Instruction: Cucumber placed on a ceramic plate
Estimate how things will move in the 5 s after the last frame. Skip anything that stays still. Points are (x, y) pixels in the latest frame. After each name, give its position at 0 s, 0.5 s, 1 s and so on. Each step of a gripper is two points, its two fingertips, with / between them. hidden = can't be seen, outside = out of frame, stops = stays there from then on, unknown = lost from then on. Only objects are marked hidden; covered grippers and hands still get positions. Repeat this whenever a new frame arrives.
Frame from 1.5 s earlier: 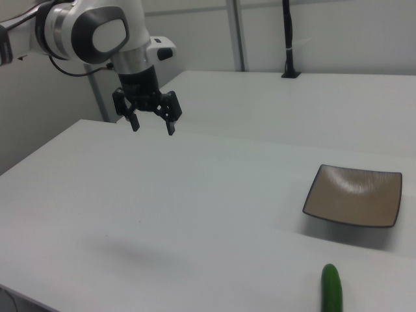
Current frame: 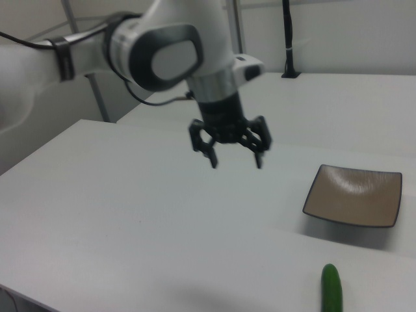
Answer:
green cucumber: (332, 295) (332, 295) (332, 295) (332, 295) (330, 295) (328, 296) (325, 292) (310, 261) (289, 216) (295, 188) (321, 179)
gripper: (260, 167)/(219, 167) (308, 210)/(265, 208) (330, 249)/(287, 249) (346, 279)/(303, 278) (349, 295)/(306, 294) (349, 308)/(313, 310) (342, 309)/(322, 310) (325, 281)/(305, 282) (296, 218)/(278, 216) (298, 199)/(280, 197) (338, 183)/(321, 183)

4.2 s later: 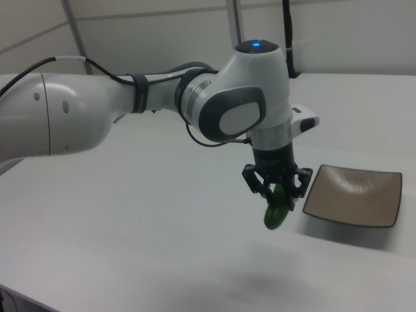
green cucumber: (280, 198) (305, 181) (331, 178) (348, 180) (350, 186) (351, 191) (352, 193) (354, 193) (358, 193) stops
gripper: (292, 209)/(273, 207) (315, 190)/(297, 188) (350, 180)/(333, 180) (363, 192)/(347, 192) (365, 192)/(346, 192) (370, 190)/(336, 191) (361, 170)/(327, 172) (304, 160)/(267, 155) (221, 142)/(184, 129) (170, 122)/(141, 110) (144, 126)/(117, 117)

